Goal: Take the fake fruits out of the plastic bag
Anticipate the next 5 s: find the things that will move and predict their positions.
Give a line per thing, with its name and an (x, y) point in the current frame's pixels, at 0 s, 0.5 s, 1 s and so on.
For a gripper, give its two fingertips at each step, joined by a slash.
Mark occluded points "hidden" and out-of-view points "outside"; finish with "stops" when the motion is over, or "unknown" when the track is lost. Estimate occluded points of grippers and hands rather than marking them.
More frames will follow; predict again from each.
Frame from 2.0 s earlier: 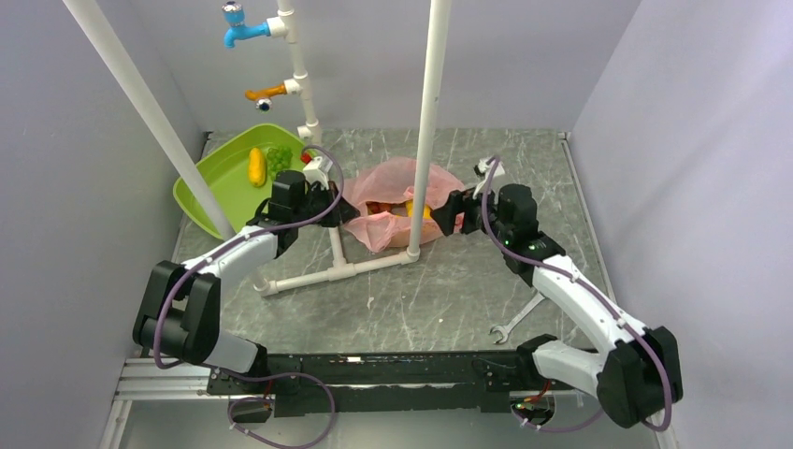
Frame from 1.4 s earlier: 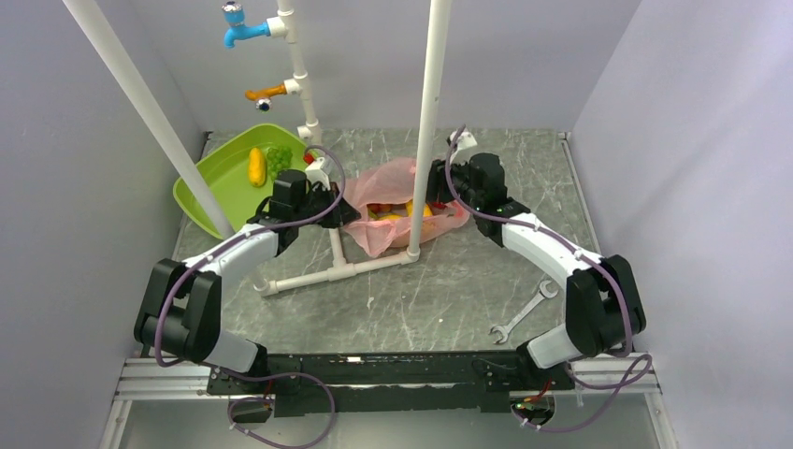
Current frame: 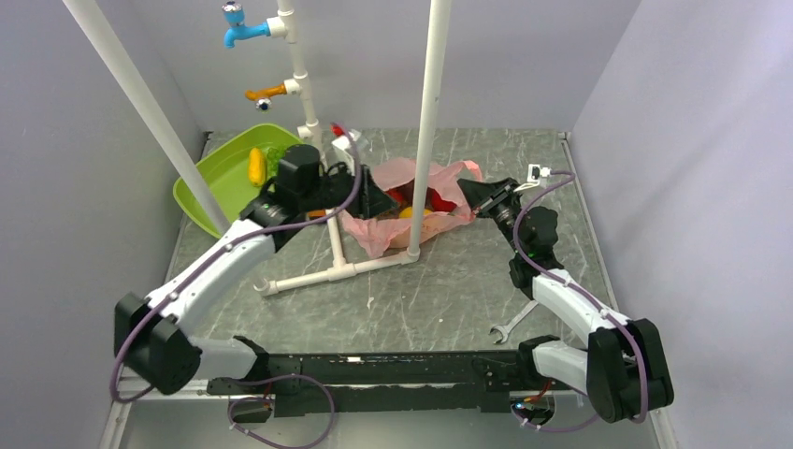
pink plastic bag: (409, 206) (406, 213) (402, 211) (400, 212) (399, 211) (398, 214) (396, 216) (396, 214) stops
yellow mango: (415, 216) (416, 220) (418, 221) (414, 221) (412, 222) (415, 227) stops
robot's left gripper: (389, 198)/(396, 202) (373, 257)/(377, 258) (377, 234)/(392, 238) (394, 220)/(403, 222) (398, 216)/(406, 218) (382, 248)/(390, 250) (373, 252)/(383, 256) (379, 218)/(394, 224) (374, 219)/(395, 227) (369, 230)/(392, 241) (371, 230)/(390, 239)
robot's right gripper: (460, 179)/(460, 179) (460, 193)/(460, 193) (458, 208)/(458, 208) (454, 195)/(454, 195) (456, 190)/(456, 190) (452, 197)/(452, 197) (451, 219)/(451, 219) stops

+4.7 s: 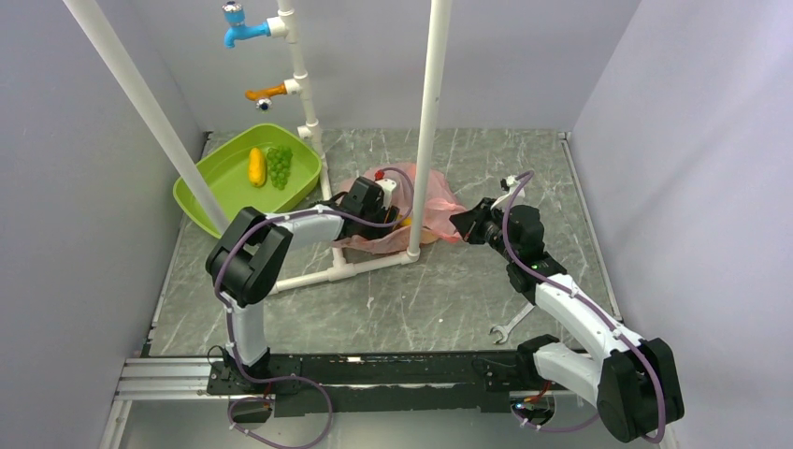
yellow mango: (394, 227) (390, 223) (374, 208) (351, 189) hidden (274, 193) (266, 206) stops
robot's left gripper: (370, 229)/(389, 238) (374, 222)/(394, 231) (372, 220)/(389, 225) (332, 172)/(352, 173) (280, 173)/(304, 169) (260, 184)/(287, 178) (287, 177)/(316, 169) (364, 208)/(381, 213) (384, 220)/(391, 221) (392, 226)/(408, 228) (402, 220)/(425, 222)

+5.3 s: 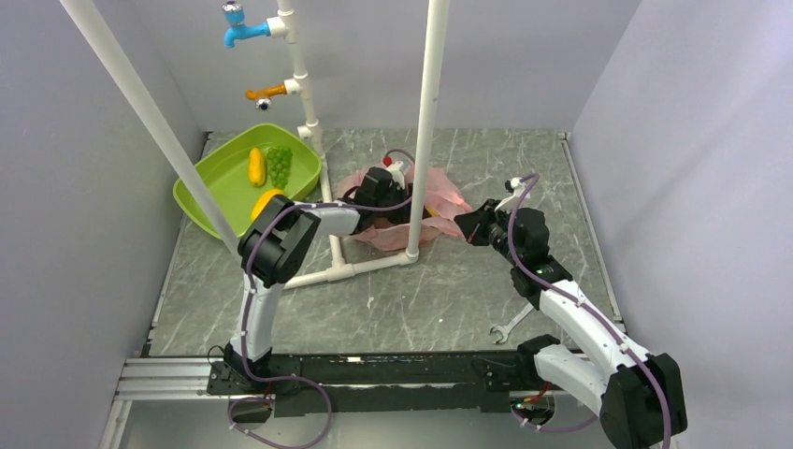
yellow mango: (419, 213) (403, 219) (386, 219) (353, 194) (309, 190) hidden (222, 191) stops
robot's left gripper: (416, 217)/(429, 217) (396, 223)/(410, 223) (388, 221)/(401, 223) (344, 189)/(362, 191) (295, 184)/(315, 181) (236, 177)/(268, 166) (275, 186)/(304, 178) (373, 204)/(388, 209) (387, 233)/(397, 234) (378, 235)/(391, 235) (375, 194)/(395, 195)

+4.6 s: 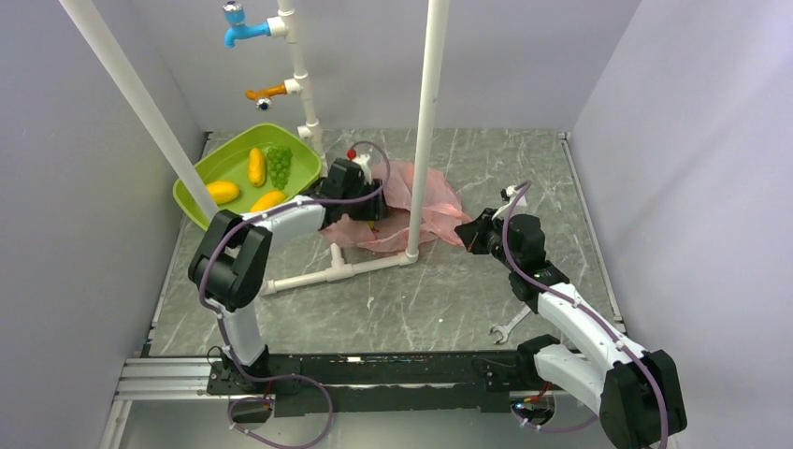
bunch of red lychees: hidden (388, 196) (388, 196) (388, 196) (388, 199) (385, 202) (385, 206) (383, 211) (387, 208) (390, 204) (383, 200)
robot's left gripper: (375, 214)/(390, 214) (377, 192)/(394, 193) (382, 179)/(391, 182) (385, 173)/(397, 181) (374, 199)/(388, 209) (378, 195)/(390, 201) (382, 209)/(392, 214) (381, 215)/(390, 219) (383, 218)/(391, 222) (379, 216)/(387, 222) (369, 214)/(377, 222)
robot's right gripper: (457, 227)/(457, 227) (455, 226)/(455, 226) (455, 226)/(455, 226) (456, 222)/(456, 222) (456, 222)/(456, 222) (456, 222)/(456, 222) (456, 222)/(456, 222) (456, 214)/(456, 214) (462, 202)/(462, 202) (459, 184)/(459, 184) (463, 176)/(463, 176)

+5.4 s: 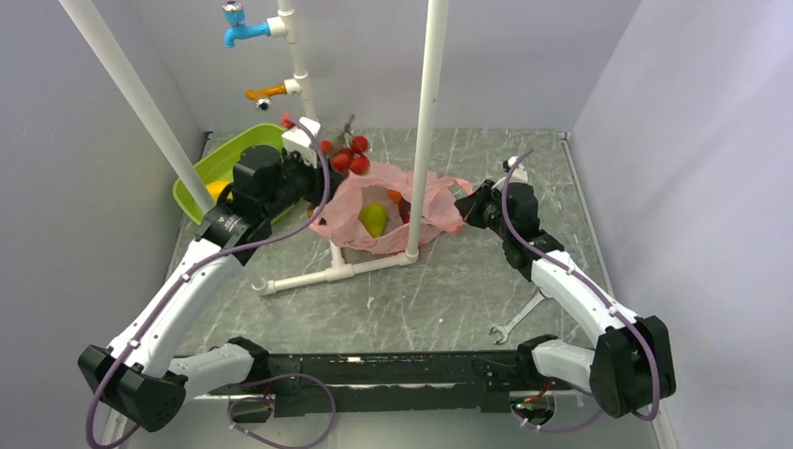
bunch of red lychees: (346, 151) (286, 143) (281, 177) stops
robot's left gripper: (329, 168)/(342, 174) (271, 152)/(285, 149) (276, 169)/(288, 164) (277, 179)/(295, 169) (308, 175)/(324, 166) (369, 197)/(380, 200) (375, 251)/(384, 252) (369, 248)/(382, 249) (367, 212)/(391, 213) (367, 213)/(392, 215) (371, 217)/(391, 221)
robot's right gripper: (457, 202)/(457, 202) (460, 202)/(460, 202) (466, 202)/(466, 202) (466, 203)/(466, 203) (460, 208)/(460, 208) (458, 211)/(458, 211) (459, 219)/(459, 219) (462, 248)/(462, 248) (458, 236)/(458, 236) stops

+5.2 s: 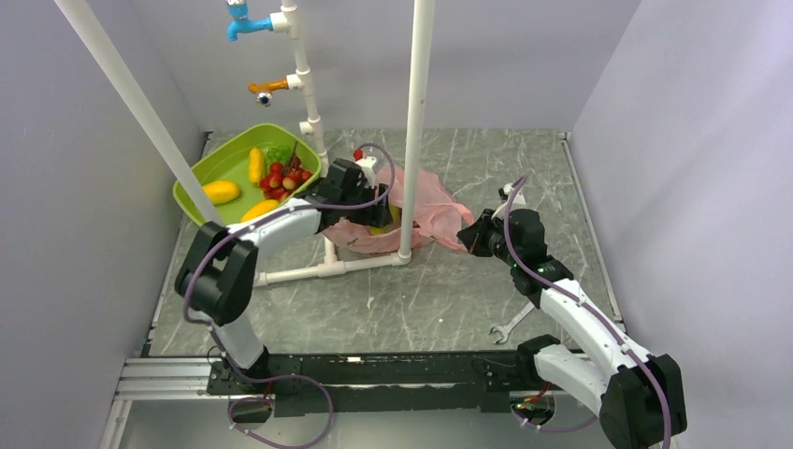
pink plastic bag: (396, 212) (393, 212) (391, 211) (390, 211) (389, 211) (388, 211) (388, 211) (387, 210) (386, 209) (386, 190) (387, 176)
green pear: (384, 220) hidden hidden hidden hidden (242, 181) hidden hidden (234, 169) stops
robot's left gripper: (372, 216)/(391, 220) (360, 202)/(380, 207) (277, 170)/(303, 167) (239, 185)/(262, 176) (225, 169)/(247, 161) (225, 174)/(247, 168) (231, 185)/(258, 175) (267, 187)/(292, 174) (344, 173)/(363, 172) (364, 186)/(378, 184) (362, 187)/(377, 186)
robot's right gripper: (459, 233)/(459, 233) (459, 234)/(459, 234) (459, 234)/(459, 234) (459, 231)/(459, 231) (458, 233)/(458, 233) (458, 234)/(458, 234) (458, 235)/(458, 235) (461, 236)/(461, 236) (459, 210)/(459, 210) (436, 136)/(436, 136) (418, 113)/(418, 113)

